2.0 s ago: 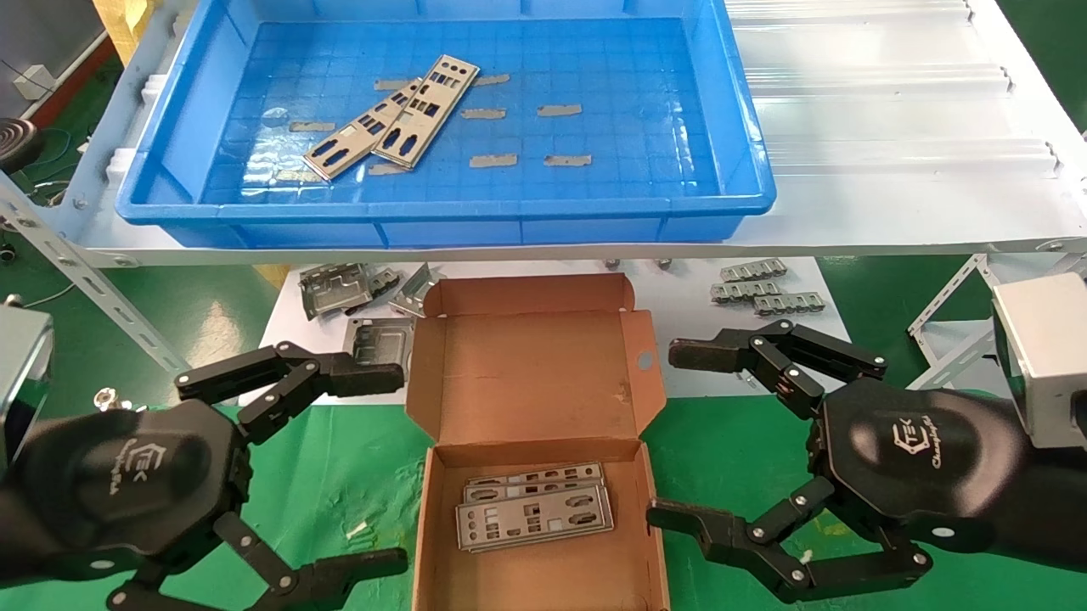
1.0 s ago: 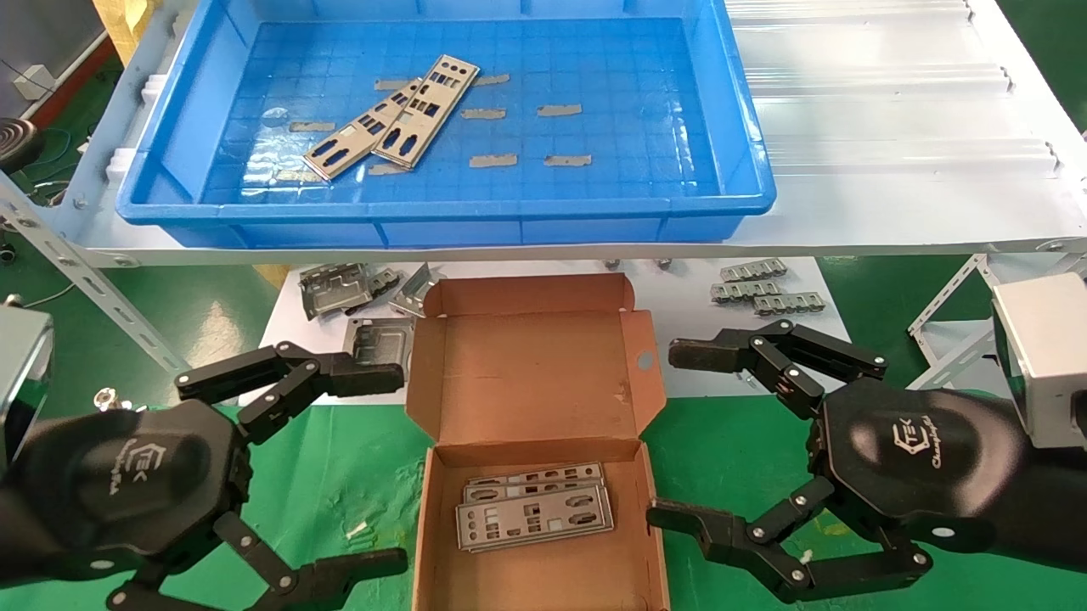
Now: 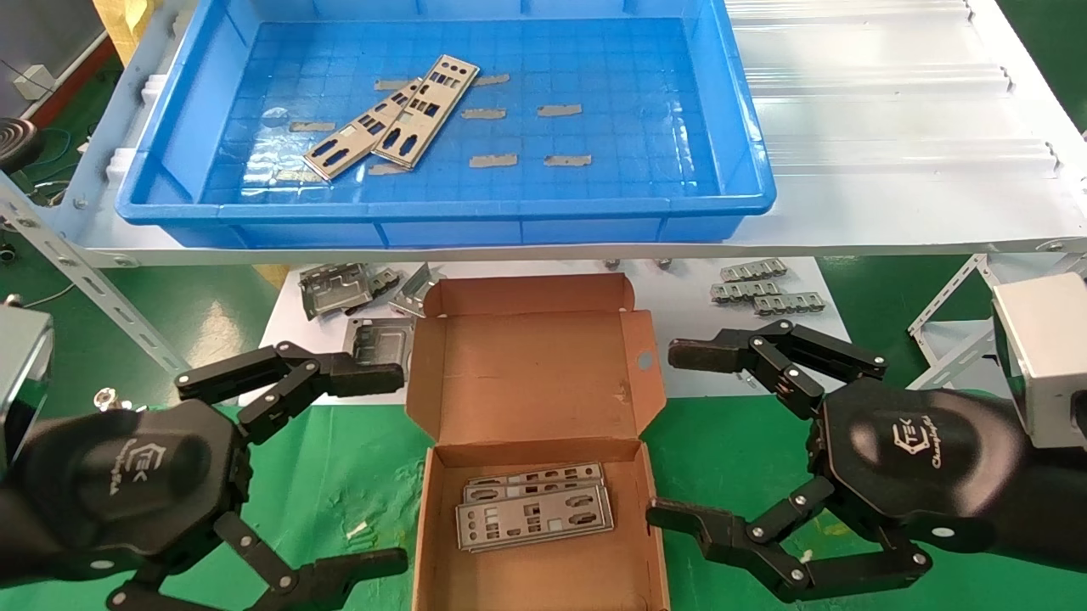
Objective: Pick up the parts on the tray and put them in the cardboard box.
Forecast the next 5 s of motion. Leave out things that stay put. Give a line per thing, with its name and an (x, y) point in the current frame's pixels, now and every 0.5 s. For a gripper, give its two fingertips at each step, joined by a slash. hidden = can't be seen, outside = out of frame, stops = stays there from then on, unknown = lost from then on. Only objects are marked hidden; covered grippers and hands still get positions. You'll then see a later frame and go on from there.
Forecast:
robot's left gripper: (393, 543)/(392, 396) (393, 543)/(392, 396) (393, 543)/(392, 396) (393, 543)/(392, 396) (393, 543)/(392, 396) (393, 543)/(392, 396) (393, 543)/(392, 396) (397, 512)/(392, 371) (439, 179)/(397, 96) (490, 82)/(438, 39) (486, 86)/(432, 50)
robot's right gripper: (655, 511)/(666, 353) (657, 513)/(667, 352) (657, 513)/(667, 352) (657, 513)/(667, 352) (652, 506)/(663, 356) (638, 477)/(647, 374) (630, 439)/(633, 402) (629, 425)/(630, 416) stops

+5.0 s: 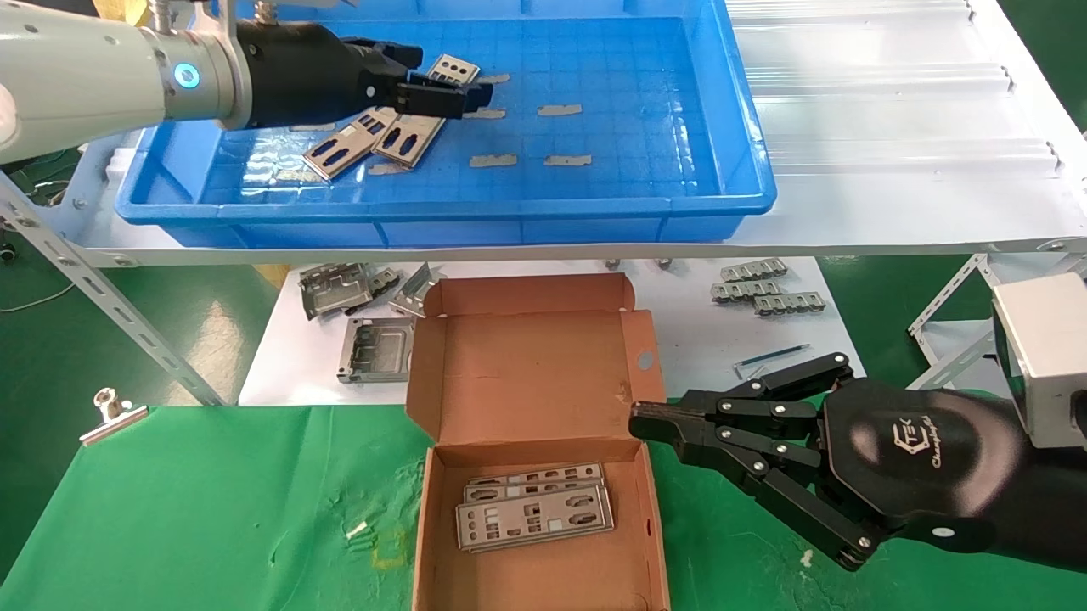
robot's left gripper: (486, 86)/(432, 50) (482, 96)/(429, 59) (481, 99)/(429, 62) (478, 96)/(437, 68) (477, 45)/(457, 31) (477, 19)/(473, 15) (482, 85)/(475, 78) (482, 106)/(458, 82) (487, 126)/(447, 85) (484, 121)/(447, 86) (471, 104)/(449, 85)
robot's right gripper: (629, 424)/(630, 416) (629, 429)/(631, 412) (632, 457)/(639, 388) (645, 494)/(655, 363) (656, 512)/(666, 353) stops

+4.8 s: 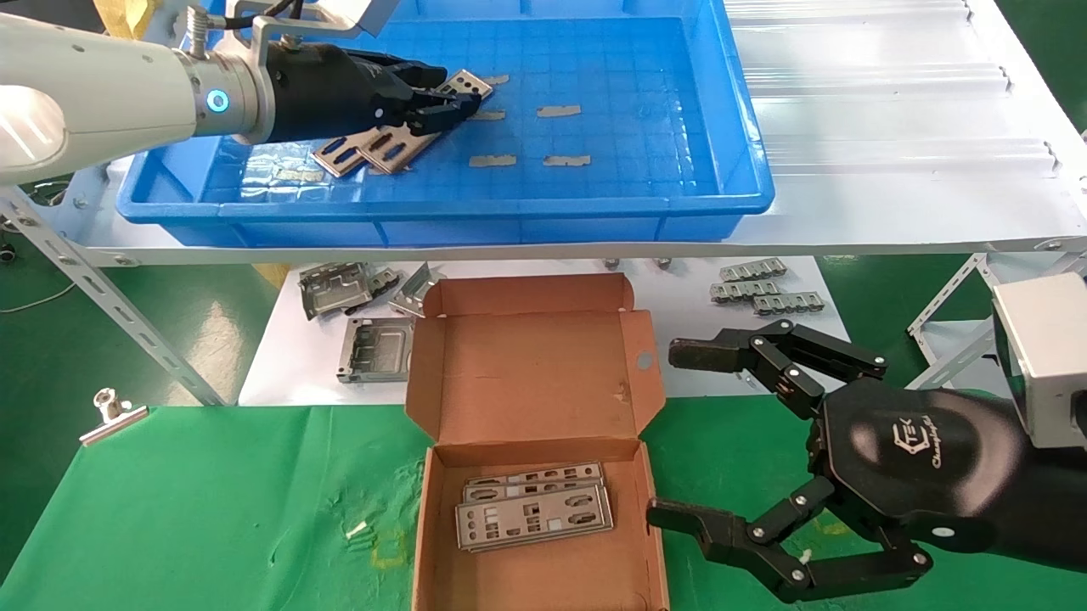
metal I/O shield plate: (426, 120) (418, 117) (423, 92) (433, 114) (482, 358) (520, 490) (531, 511) (529, 549) (528, 558) stops
robot's left gripper: (476, 110)/(448, 85) (467, 82)/(448, 66) (468, 20)/(448, 2) (490, 78)/(475, 50) (521, 372)/(517, 336) (567, 492)/(562, 462) (569, 517)/(565, 485) (568, 526)/(563, 474) (572, 547)/(556, 461) (558, 542)/(541, 447) (518, 519)/(503, 420)

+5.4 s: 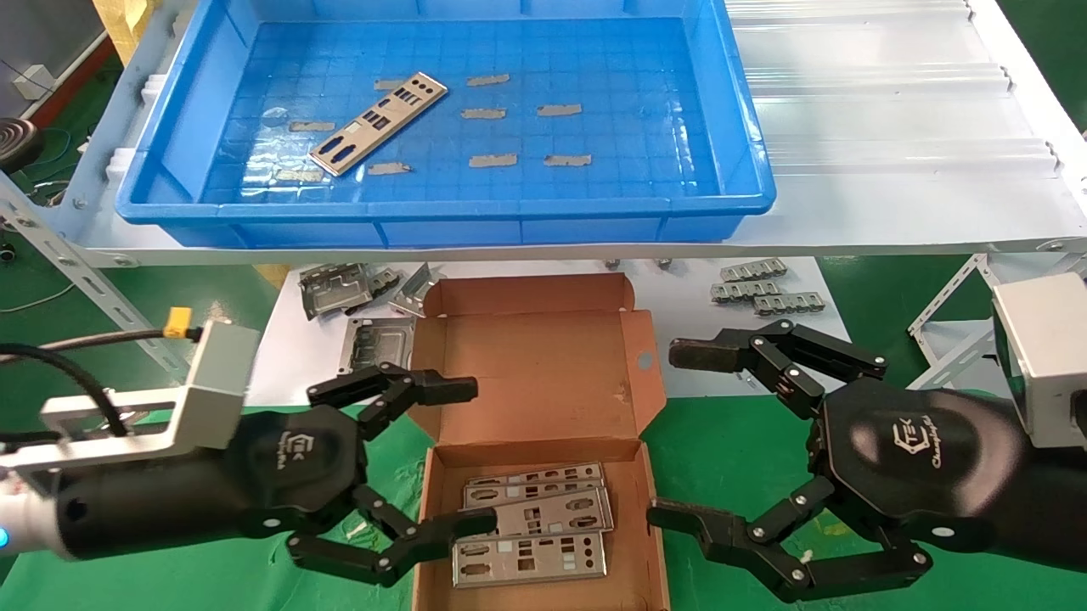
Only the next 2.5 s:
robot's left gripper: (483, 510)/(470, 403) (438, 515)/(430, 393) (396, 543)/(395, 397) stops

